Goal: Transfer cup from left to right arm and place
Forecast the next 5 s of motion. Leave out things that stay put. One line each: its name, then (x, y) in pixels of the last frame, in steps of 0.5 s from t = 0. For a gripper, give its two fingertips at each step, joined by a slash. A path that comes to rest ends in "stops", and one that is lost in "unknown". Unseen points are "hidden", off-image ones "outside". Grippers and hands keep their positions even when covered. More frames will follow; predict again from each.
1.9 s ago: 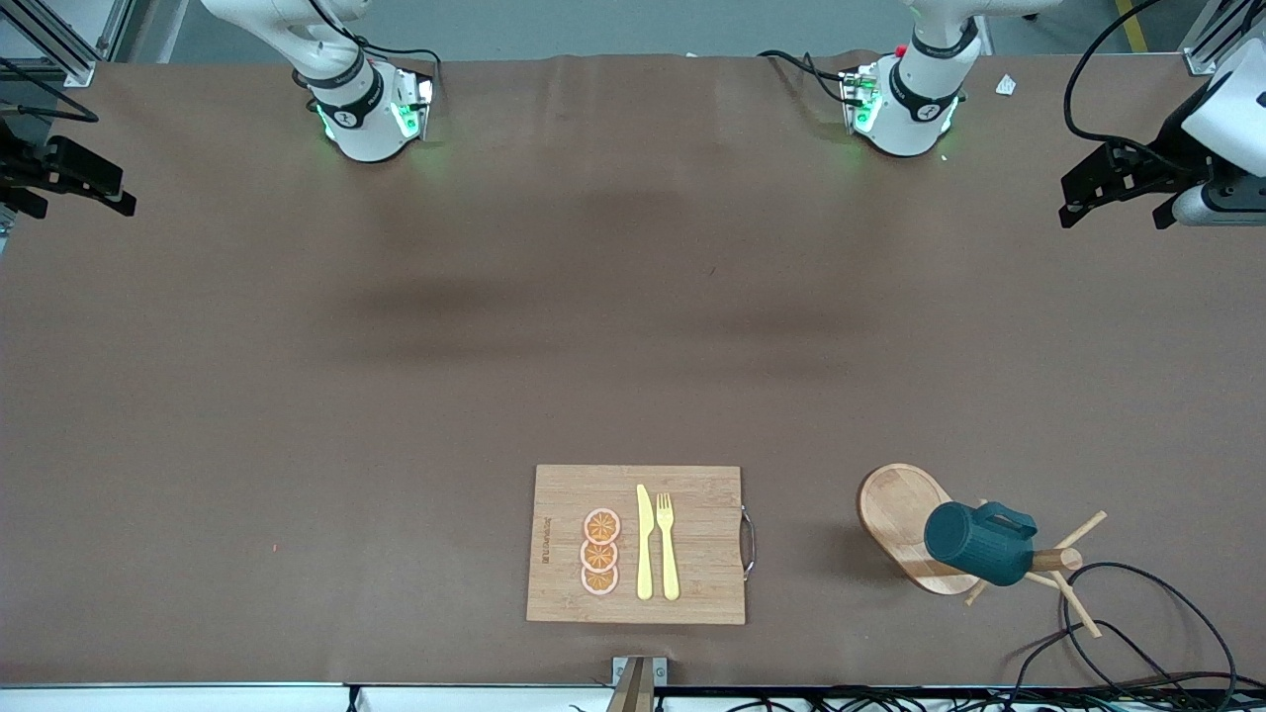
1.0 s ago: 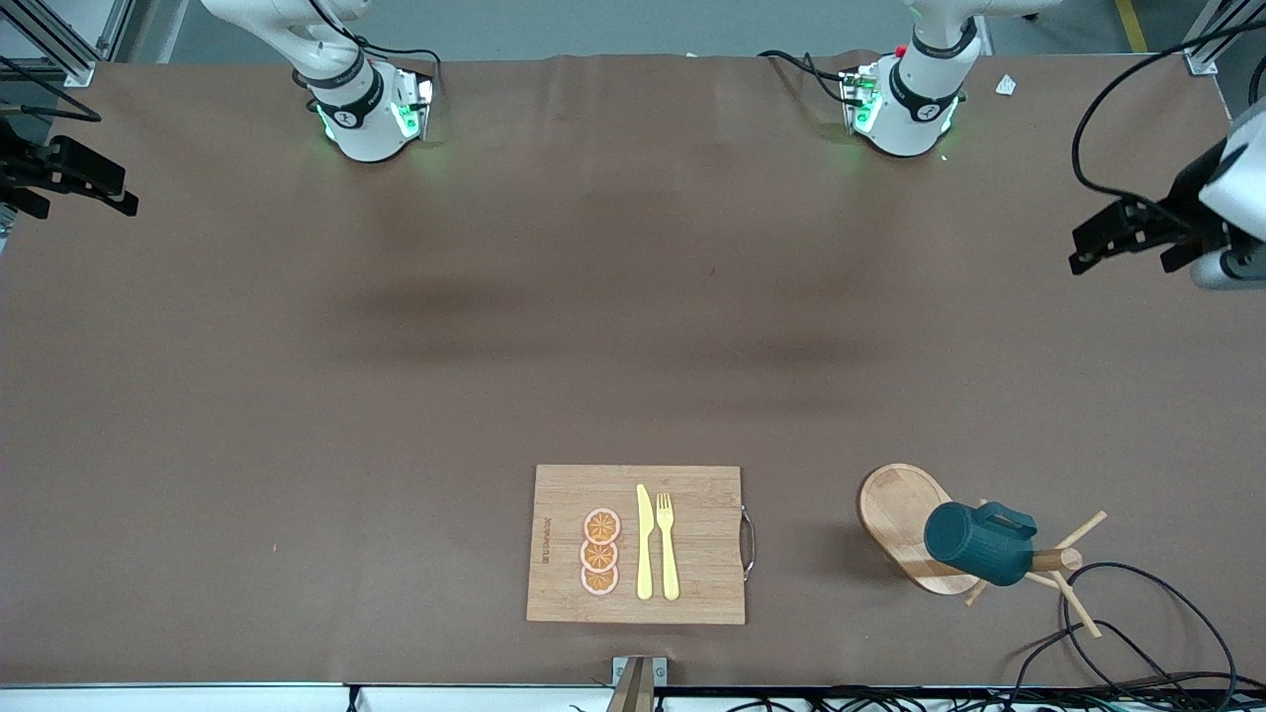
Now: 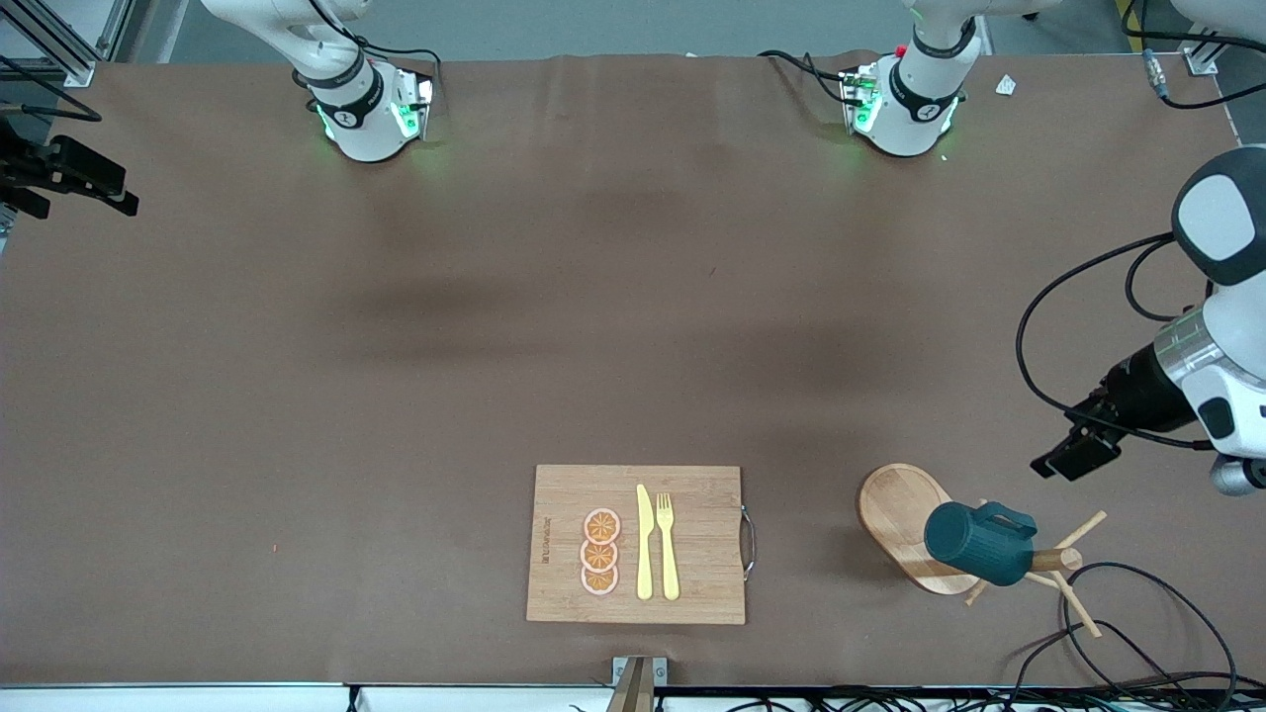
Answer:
dark teal cup: (979, 542) (979, 542) (979, 542) (979, 542) (979, 543) (976, 547) (974, 551) (965, 549) (926, 521) (857, 478) (783, 437)
robot's left gripper: (1040, 472)/(1069, 424) (1031, 528)/(1036, 470) (1016, 545)/(1007, 482) (1010, 563)/(991, 499) (994, 576)/(973, 514) (983, 582)/(963, 520) (978, 581)/(961, 527) (980, 587)/(962, 532) (936, 553)/(925, 496) (805, 490)/(820, 440) (721, 437)/(755, 398)

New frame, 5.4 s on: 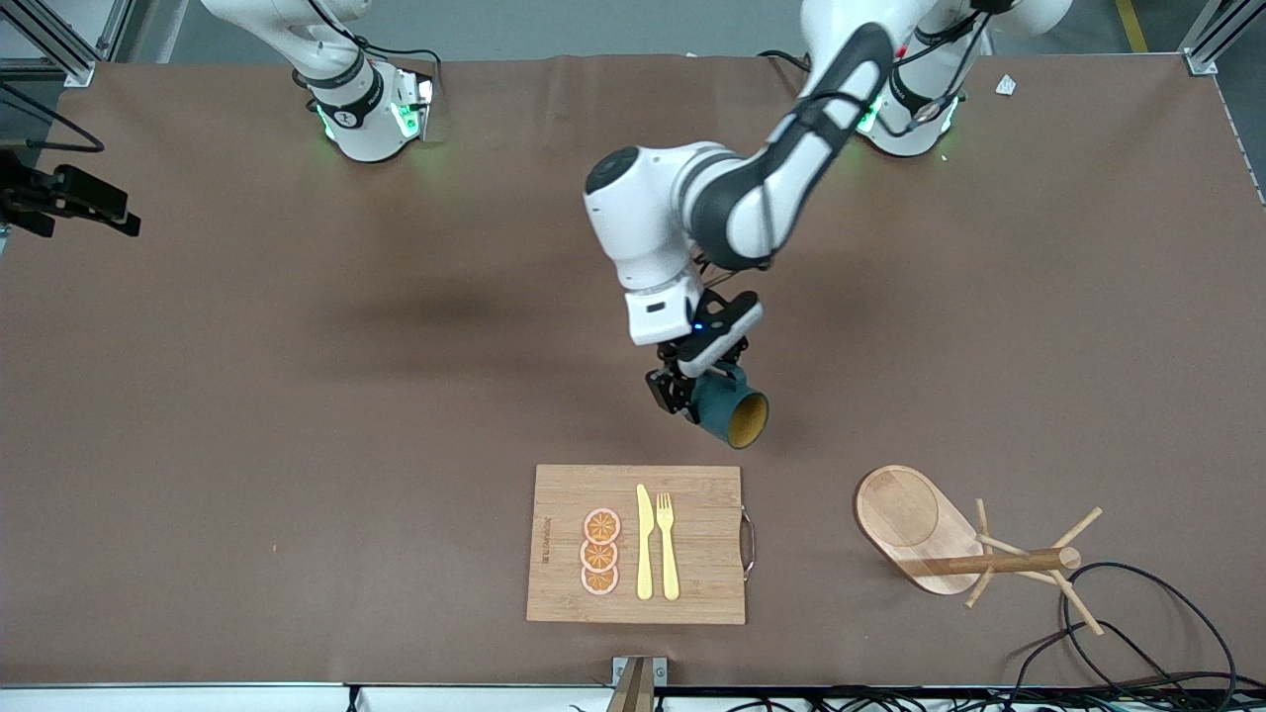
dark teal cup: (728, 407) (690, 393) (679, 390) (663, 378) stops
robot's left gripper: (694, 417)/(732, 382) (664, 406)/(704, 379) (656, 404)/(697, 382) (638, 388)/(684, 368) (611, 352)/(656, 332) (583, 298)/(630, 273) (606, 291)/(655, 257) (699, 335)/(749, 291) (824, 383)/(880, 336) (915, 398)/(979, 356) (980, 385)/(1052, 350)
robot's right gripper: (57, 231)/(137, 230) (81, 282)/(156, 283) (94, 323)/(166, 319) (121, 325)/(189, 331) (160, 325)/(227, 335) (193, 337)/(257, 351) (311, 362)/(373, 373) (448, 373)/(508, 373) (538, 371)/(594, 370) (589, 377)/(642, 378) (613, 377)/(649, 378)

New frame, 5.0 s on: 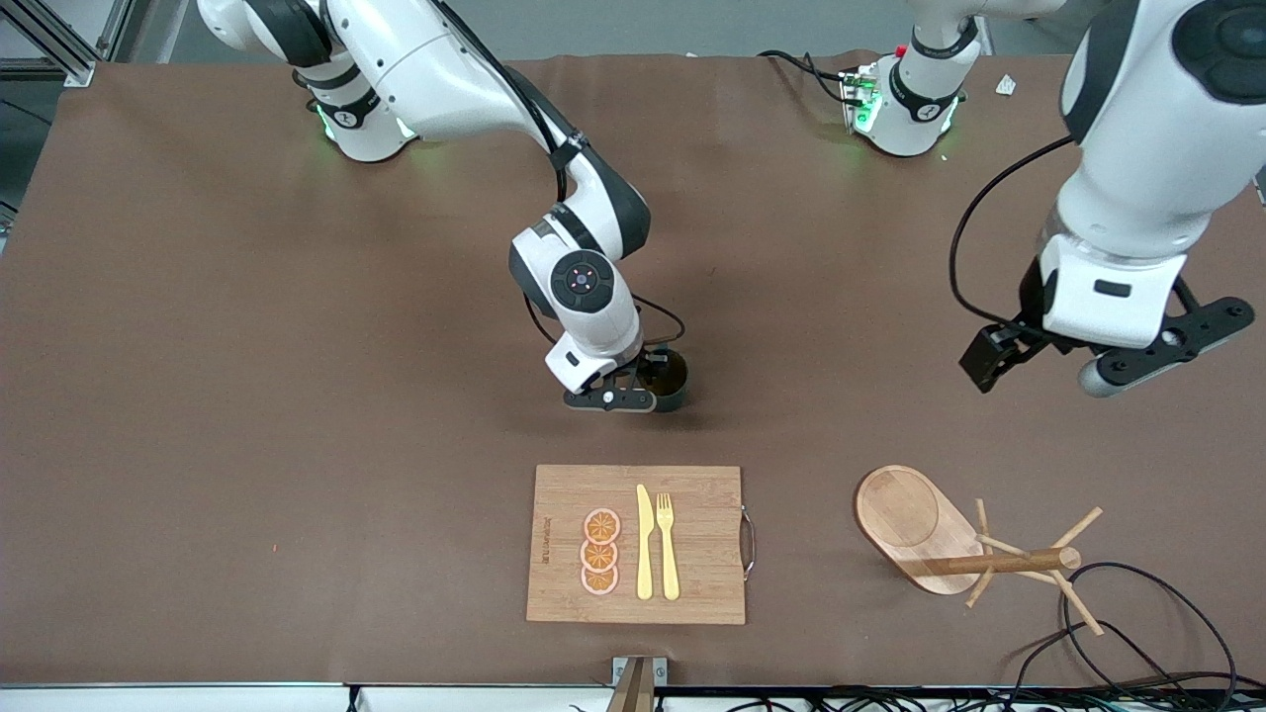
dark teal cup: (663, 378) (657, 381) (602, 390) (490, 383) (392, 371) (315, 360) (302, 362) (297, 365) stops
robot's left gripper: (983, 383)/(1056, 348) (1030, 350)/(1115, 329) (1104, 293)/(1196, 285) (1115, 248)/(1203, 247) (1066, 234)/(1153, 238) (1054, 232)/(1141, 237) (1057, 222)/(1145, 226) stops
robot's right gripper: (615, 377)/(649, 378) (631, 382)/(633, 381) (583, 403)/(585, 402) (460, 398)/(462, 396) (348, 389)/(349, 387) (294, 379)/(295, 377) (281, 381)/(282, 379) (280, 384)/(281, 382) (278, 381)/(279, 379) (275, 383)/(276, 379) (259, 387)/(271, 348)

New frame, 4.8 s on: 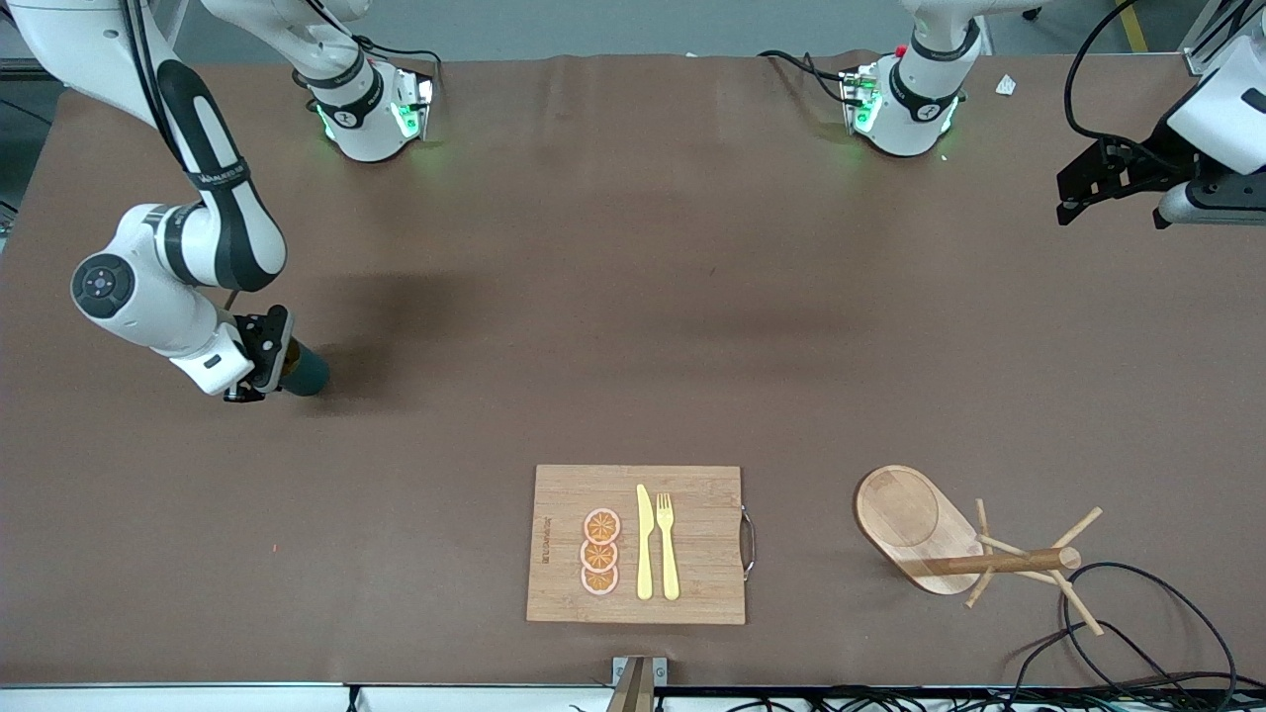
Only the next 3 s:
robot's right gripper: (272, 387)/(279, 363) (212, 380)/(241, 327) (134, 349)/(191, 313) (101, 299)/(171, 287) (82, 274)/(157, 270) (76, 266)/(153, 269) (71, 264)/(150, 266)

